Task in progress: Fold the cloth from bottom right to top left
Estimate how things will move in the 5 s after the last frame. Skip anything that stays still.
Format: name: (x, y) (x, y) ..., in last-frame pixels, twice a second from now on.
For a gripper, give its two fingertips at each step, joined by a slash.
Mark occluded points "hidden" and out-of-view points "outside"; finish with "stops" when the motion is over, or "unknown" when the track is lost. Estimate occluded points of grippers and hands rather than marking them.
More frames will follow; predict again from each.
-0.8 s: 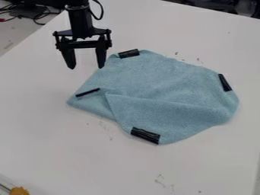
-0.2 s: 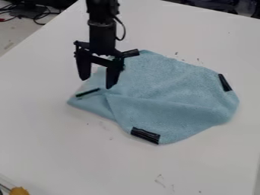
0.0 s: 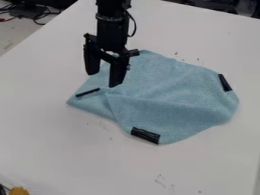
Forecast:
light blue cloth with black tape: (155, 95) (155, 95) (155, 95) (155, 95) (155, 95) (155, 95) (154, 92) (154, 85) (154, 80) (155, 74) (154, 74)
black robot gripper: (93, 74)/(114, 86) (120, 105)/(126, 125) (138, 123)/(134, 148) (142, 127)/(138, 153) (146, 132)/(142, 158) (150, 135)/(147, 150) (151, 127)/(151, 131) (157, 92)/(157, 96) (169, 53)/(171, 57) (172, 36)/(173, 39) (169, 43)/(170, 47)

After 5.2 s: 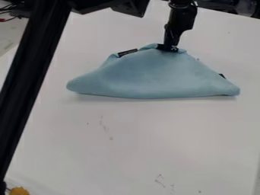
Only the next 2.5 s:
black robot gripper: (167, 47)/(168, 50) (162, 40)/(167, 48) (146, 23)/(159, 35) (108, 20)/(129, 29) (54, 30)/(78, 36) (35, 43)/(58, 49)

